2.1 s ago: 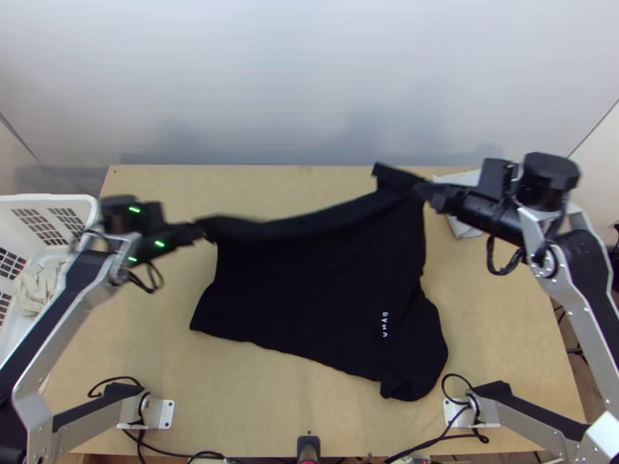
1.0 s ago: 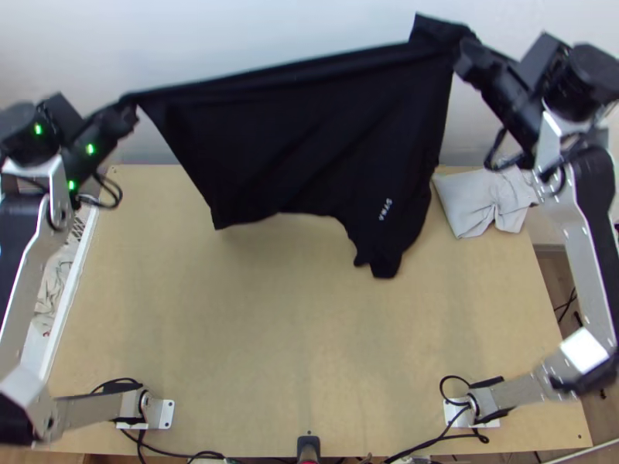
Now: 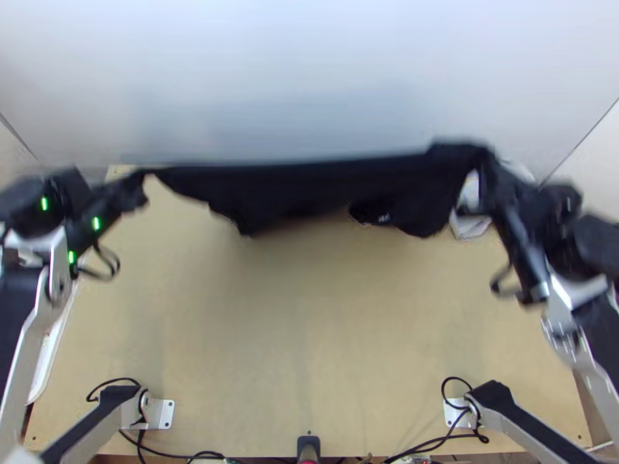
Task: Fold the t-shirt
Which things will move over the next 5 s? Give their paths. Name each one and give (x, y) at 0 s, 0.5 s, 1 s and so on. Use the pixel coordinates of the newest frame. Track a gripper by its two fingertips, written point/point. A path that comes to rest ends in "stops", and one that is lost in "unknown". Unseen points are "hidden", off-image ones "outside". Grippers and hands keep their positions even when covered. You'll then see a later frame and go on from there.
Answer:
black t-shirt: (334, 191) (334, 261) (338, 315) (322, 344) (300, 308) (307, 258) (315, 228) (318, 221) (321, 238) stops
robot's left gripper: (140, 166)/(140, 166) (171, 261)/(171, 261) (158, 309)/(158, 309) (105, 316)/(105, 316) (74, 200)/(74, 200) (136, 174)/(136, 174) (169, 145)/(169, 145) (192, 168)/(192, 168) (200, 198)/(200, 198) (186, 217)/(213, 217) (185, 243)/(212, 244)
robot's right gripper: (488, 146)/(489, 146) (468, 285)/(469, 284) (489, 361)/(489, 360) (555, 368)/(555, 367) (536, 191)/(536, 191) (439, 174)/(440, 174) (437, 127)/(437, 127) (425, 152)/(426, 152) (416, 211)/(416, 211) (398, 226)/(424, 229) (395, 264)/(422, 263)

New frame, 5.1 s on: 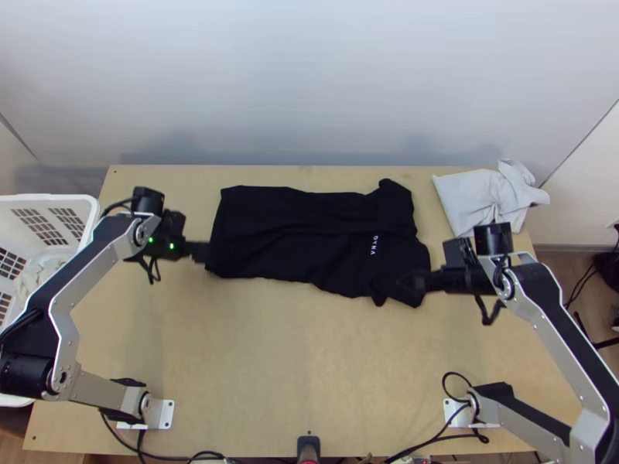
black t-shirt: (321, 242) (321, 242) (321, 242) (322, 241) (322, 241) (322, 241) (320, 238) (311, 231) (302, 222) stops
robot's left gripper: (188, 255)/(215, 257) (197, 262)/(222, 267) (209, 264)/(232, 277) (207, 256)/(230, 268) (208, 247)/(232, 259) (210, 243)/(232, 255) (218, 245)/(218, 245) (190, 231)/(190, 231) (181, 212)/(181, 212) (196, 192)/(196, 192) (201, 196)/(203, 197)
robot's right gripper: (396, 280)/(423, 276) (396, 309)/(421, 300) (390, 330)/(414, 320) (392, 315)/(417, 304) (410, 321)/(436, 309) (400, 307)/(425, 298) (410, 280)/(411, 280) (420, 240)/(420, 240) (416, 208)/(416, 208) (413, 204)/(414, 204) (400, 217)/(400, 217)

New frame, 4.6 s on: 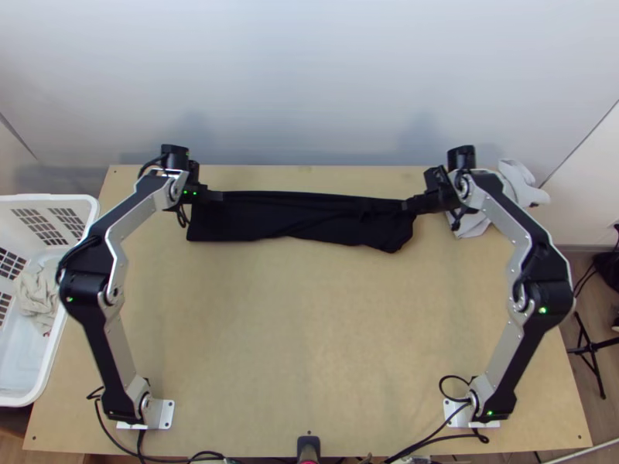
black t-shirt: (301, 218) (301, 219) (301, 219) (301, 219) (306, 219) (314, 217) (321, 213) (339, 212) (358, 211) (372, 218) (386, 228)
robot's left gripper: (200, 192)/(200, 192) (193, 197)/(207, 199) (175, 194)/(204, 197) (187, 219)/(210, 214) (210, 214)/(227, 205) (244, 213)/(245, 212) (249, 192)/(251, 191) (299, 186)/(301, 187) (355, 180)/(357, 181) (394, 205)/(416, 218) (361, 180)/(389, 191)
robot's right gripper: (412, 207)/(412, 207) (397, 217)/(400, 216) (405, 174)/(436, 168) (415, 183)/(451, 175) (425, 206)/(462, 200) (425, 221)/(460, 217) (424, 240)/(458, 237) (426, 262)/(459, 260) (428, 269)/(461, 268) (427, 269)/(459, 269) (427, 267)/(456, 271)

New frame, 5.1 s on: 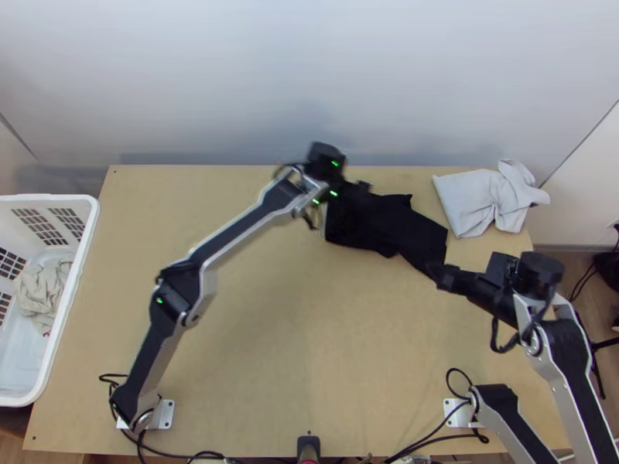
black t-shirt: (386, 228) (384, 227) (382, 226) (372, 215) (381, 185) (434, 153) (482, 163) (491, 178) (500, 193) stops
robot's left gripper: (344, 175)/(373, 184) (268, 168)/(298, 175) (232, 168)/(263, 176) (211, 178)/(243, 186) (189, 214)/(222, 220) (182, 223)/(214, 229) (178, 226)/(210, 232) (174, 232)/(207, 239) (171, 236)/(205, 242) (143, 232)/(178, 232) (139, 255)/(174, 256)
robot's right gripper: (425, 262)/(453, 269) (400, 237)/(419, 257) (372, 226)/(392, 244) (367, 225)/(374, 228) (372, 194)/(375, 194) (438, 144)/(441, 144) (491, 176)/(493, 177) (493, 210)/(512, 215) (501, 207)/(532, 217) (483, 231)/(516, 238) (442, 259)/(475, 250)

